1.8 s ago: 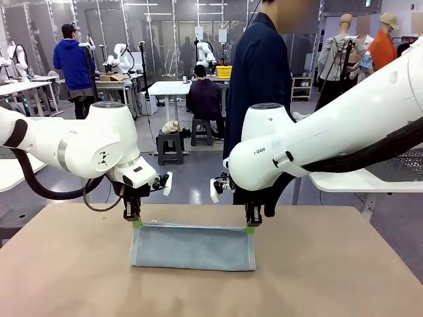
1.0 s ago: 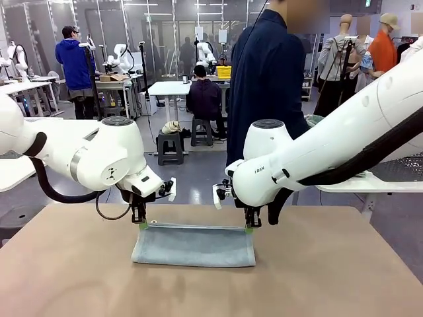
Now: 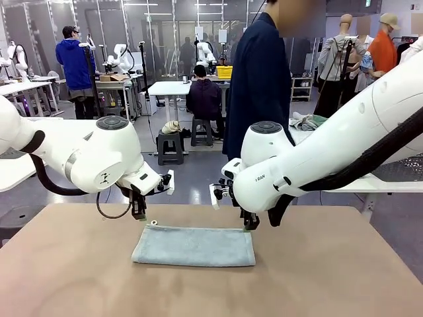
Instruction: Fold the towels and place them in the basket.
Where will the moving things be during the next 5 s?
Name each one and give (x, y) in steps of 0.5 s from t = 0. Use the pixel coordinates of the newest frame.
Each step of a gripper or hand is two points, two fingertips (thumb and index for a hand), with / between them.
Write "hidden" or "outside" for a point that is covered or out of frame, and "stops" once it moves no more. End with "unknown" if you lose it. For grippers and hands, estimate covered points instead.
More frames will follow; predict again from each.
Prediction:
robot's left gripper: (143, 222)/(144, 205) (132, 217)/(136, 198) (92, 187)/(100, 170) (68, 192)/(78, 175) (77, 195)/(88, 180) stops
robot's right gripper: (243, 215)/(247, 233) (251, 205)/(251, 226) (262, 199)/(252, 219) (262, 200)/(253, 220) (263, 199)/(253, 218) (279, 202)/(252, 207) (268, 205)/(238, 199) (268, 207)/(238, 201) (266, 229)/(239, 220) (264, 245)/(238, 237) (264, 245)/(238, 240)

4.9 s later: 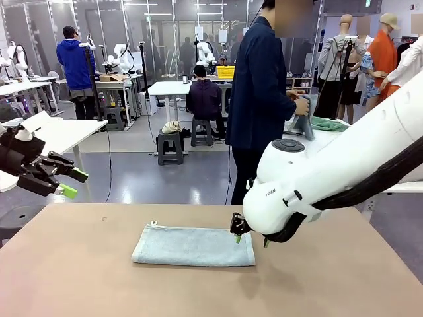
light blue towel: (194, 246) (194, 246) (194, 246) (194, 246) (194, 246) (196, 247) (198, 247) (204, 247) (207, 245) (206, 241) (198, 242)
grey-blue towel: (301, 120) (299, 120) (297, 122) (295, 125) (294, 129) (292, 138) (298, 132) (304, 129) hidden hidden hidden
hand on the left: (308, 101)/(309, 105) (306, 99)/(308, 102) (305, 97)/(307, 100) (305, 103)/(306, 107) (305, 119)/(305, 126) (301, 135)/(297, 142) (317, 124)/(316, 130) (332, 111)/(333, 116) (322, 117)/(325, 122) outside outside
hand on the right: (300, 96)/(306, 92) outside outside (297, 98)/(302, 96) (299, 102)/(303, 100) outside (307, 108)/(311, 106) (313, 102)/(317, 100) outside outside outside
robot's right gripper: (264, 246)/(238, 241) (258, 242)/(233, 236) (257, 246)/(232, 242) (255, 248)/(235, 244) (250, 247)/(240, 245) (247, 247)/(245, 246) (248, 246)/(246, 246) (259, 238)/(257, 238) (253, 227)/(251, 226) (246, 212)/(245, 212) (231, 210)/(229, 210)

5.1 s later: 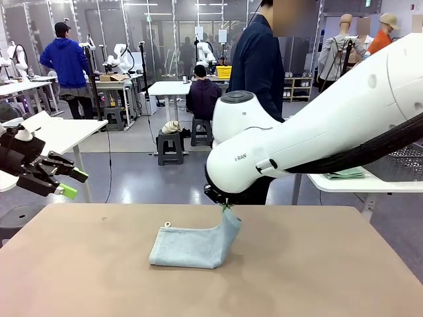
light blue towel: (196, 242) (191, 244) (185, 245) stops
robot's right gripper: (226, 210)/(225, 210) (202, 216)/(200, 216) (180, 224)/(178, 224) (172, 227)/(170, 226) (178, 228)/(166, 223) (180, 231)/(161, 223) (202, 241)/(176, 235) (230, 228)/(202, 224) (228, 226)/(201, 222) stops

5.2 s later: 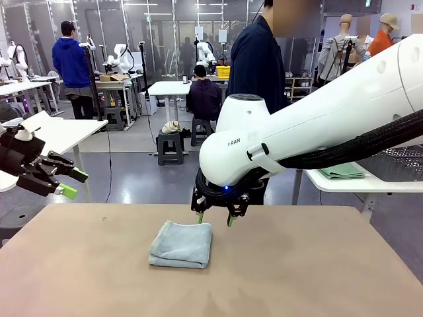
light blue towel: (182, 246) (182, 246) (182, 246) (182, 246) (182, 246) (182, 246) (182, 246) (181, 246) (181, 246) (183, 245) (217, 237)
robot's right gripper: (227, 225)/(200, 221) (226, 225)/(200, 221) (223, 238)/(198, 232) (221, 242)/(197, 236) (220, 244)/(197, 237) (216, 244)/(195, 237) (209, 244)/(201, 241) (207, 244)/(203, 243) (205, 244)/(204, 244) (205, 244)/(204, 244) (234, 229)/(233, 229)

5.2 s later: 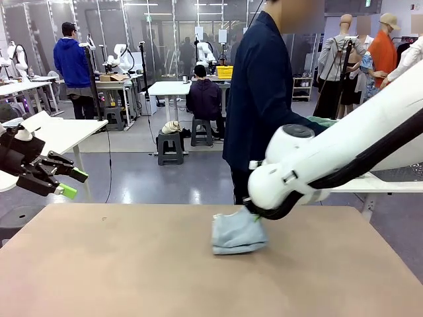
light blue towel: (239, 232) (282, 229) (318, 226) (328, 225) (332, 225) stops
white towel: hidden hidden (299, 124) (299, 124) (299, 124) (299, 124) (298, 125) (298, 135) (269, 151) (234, 168) (200, 185)
hand on the left: outside outside outside (248, 171)/(250, 177) (271, 170)/(275, 174) (270, 173)/(274, 176) (254, 182)/(259, 185) (264, 171)/(265, 176) (250, 163)/(249, 168) (229, 156)/(227, 161) (190, 160)/(186, 165)
hand on the right: outside outside outside outside outside (288, 125)/(291, 128) (288, 128)/(292, 129) (294, 131)/(300, 133) (273, 137)/(277, 140) (245, 143)/(247, 148) (223, 157)/(224, 162)
robot's right gripper: (256, 220)/(255, 220) (312, 216)/(310, 216) (337, 214)/(336, 214) (348, 212)/(347, 212) (356, 215)/(345, 216) (360, 205)/(344, 206) (374, 154)/(354, 155) (413, 121)/(388, 121) (408, 127)/(383, 126) stops

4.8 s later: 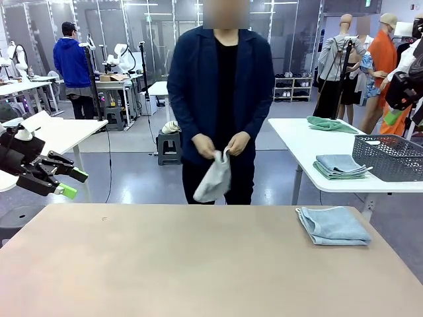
white towel: (213, 178) (200, 191) (200, 201) (197, 183) (193, 212) (190, 270) stops
hand on the left: (216, 153)/(213, 157) (182, 164)/(179, 169) (170, 170)/(167, 174) (157, 151)/(156, 156) (146, 168)/(146, 175) (143, 213)/(142, 223) (144, 221)/(145, 230) (145, 218)/(146, 226) (164, 203)/(163, 212) (210, 187)/(217, 193) (233, 178)/(237, 182)
hand on the right: (228, 147)/(229, 153) (225, 166)/(227, 170) (228, 181)/(232, 184) (234, 158)/(234, 164) (242, 171)/(240, 181) (246, 215)/(245, 227) (243, 223)/(243, 231) (244, 218)/(244, 227) (253, 201)/(255, 211) (251, 181)/(254, 187) (249, 176)/(250, 183)
robot's left gripper: (75, 195)/(86, 179) (75, 195)/(86, 179) (75, 195)/(86, 179) (75, 195)/(86, 179) (75, 195)/(86, 179) (71, 195)/(84, 177) (68, 191)/(80, 173) (71, 178)/(82, 156) (55, 203)/(71, 170) (50, 218)/(69, 182) (50, 219)/(69, 183)
robot's right gripper: (410, 125)/(385, 124) (412, 124)/(384, 123) outside/(385, 122) outside/(384, 126) outside/(384, 125) outside/(383, 126) (421, 126)/(380, 125) (375, 114)/(341, 122) (345, 162)/(342, 184) (350, 170)/(358, 197) (349, 171)/(357, 197)

